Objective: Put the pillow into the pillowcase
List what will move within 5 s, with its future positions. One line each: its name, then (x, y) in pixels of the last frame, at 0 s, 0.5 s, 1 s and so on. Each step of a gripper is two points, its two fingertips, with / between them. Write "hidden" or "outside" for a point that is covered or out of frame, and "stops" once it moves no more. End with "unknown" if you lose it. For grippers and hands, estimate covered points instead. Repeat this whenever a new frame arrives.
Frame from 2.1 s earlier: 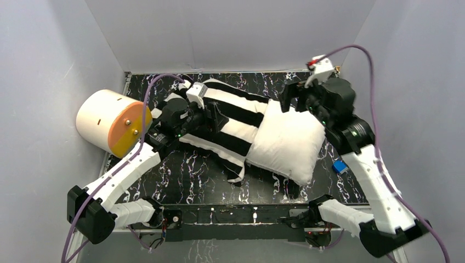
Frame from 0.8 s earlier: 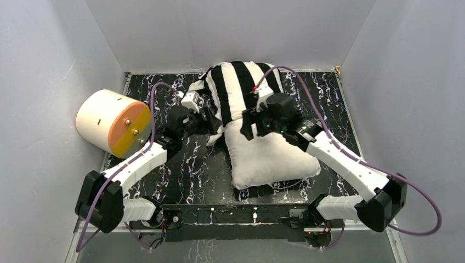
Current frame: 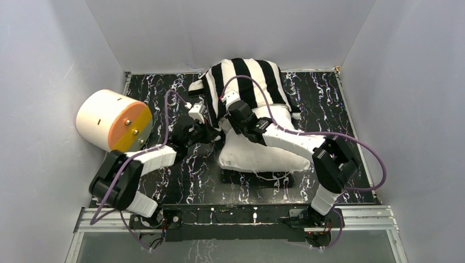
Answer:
black and white striped pillowcase: (243, 91) (231, 95) (227, 95) (222, 95) stops
robot's left gripper: (218, 132)/(220, 133) (219, 154)/(220, 154) (219, 162)/(222, 162) (219, 132)/(230, 135) (239, 88)/(252, 96) (258, 92)/(260, 94) (285, 115)/(286, 116) (257, 93)/(267, 104) (252, 84)/(260, 93) (269, 96)/(270, 97) (271, 114)/(272, 115)
robot's right gripper: (237, 121)/(237, 121) (241, 110)/(241, 110) (234, 118)/(238, 117) (251, 117)/(265, 112) (275, 102)/(288, 102) (270, 108)/(275, 109) (267, 105)/(268, 106) (267, 107)/(269, 108) (267, 108)/(269, 109) (262, 104)/(263, 105) (259, 105)/(260, 106)

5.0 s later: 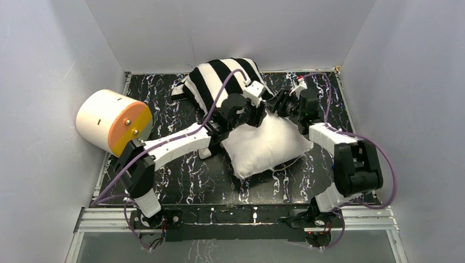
white pillow: (247, 119) (247, 121) (247, 121) (245, 119) (240, 117) (232, 118) (232, 119) (233, 119) (233, 117) (230, 113) (229, 113)
black and white striped pillowcase: (220, 92) (222, 92) (221, 92) (220, 91) (214, 93) (203, 101) (205, 101) (204, 100) (204, 100) (201, 100) (199, 100)
robot's left gripper: (256, 107)/(265, 113) (223, 102)/(235, 109) (225, 104)/(235, 112) (233, 109)/(234, 109) (234, 122)/(235, 123) (229, 125)/(237, 131) (212, 134)/(226, 140) (202, 151)/(217, 153) (211, 161)/(216, 161) (228, 157)/(230, 157) (229, 172)/(233, 172)
robot's right gripper: (263, 104)/(270, 106) (264, 112)/(275, 112) (248, 119)/(258, 117) (246, 117)/(252, 116) (242, 108)/(245, 109) (243, 106)/(248, 106) (246, 121)/(256, 117) (232, 139)/(243, 125) (231, 136)/(235, 130) (223, 111)/(223, 111) (224, 131)/(229, 127)

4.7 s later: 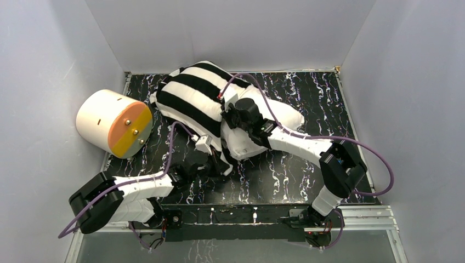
white pillow: (229, 110) (229, 115) (231, 117) (232, 118) (232, 118) (232, 117) (232, 117) (235, 118) (235, 118) (231, 112) (227, 98)
black and white striped pillowcase: (198, 100) (200, 100) (199, 101) (199, 102) (199, 102) (198, 100) (205, 96) (209, 97) (208, 97) (206, 97) (198, 91)
robot's left gripper: (229, 166)/(230, 166) (231, 170)/(239, 172) (231, 128)/(247, 134) (235, 88)/(250, 95) (236, 85)/(244, 90) (264, 89)/(266, 90) (266, 107)/(267, 107) (265, 115)/(278, 128) (264, 125)/(276, 144) (265, 120)/(266, 122) (249, 73)/(251, 75)
robot's right gripper: (224, 114)/(224, 114) (227, 129)/(237, 123) (260, 99)/(272, 96) (267, 95)/(274, 95) (260, 101)/(264, 101) (252, 100)/(252, 100) (255, 101)/(255, 101) (265, 100)/(274, 103) (286, 101)/(299, 107) (300, 100)/(311, 107) (302, 102)/(309, 109)

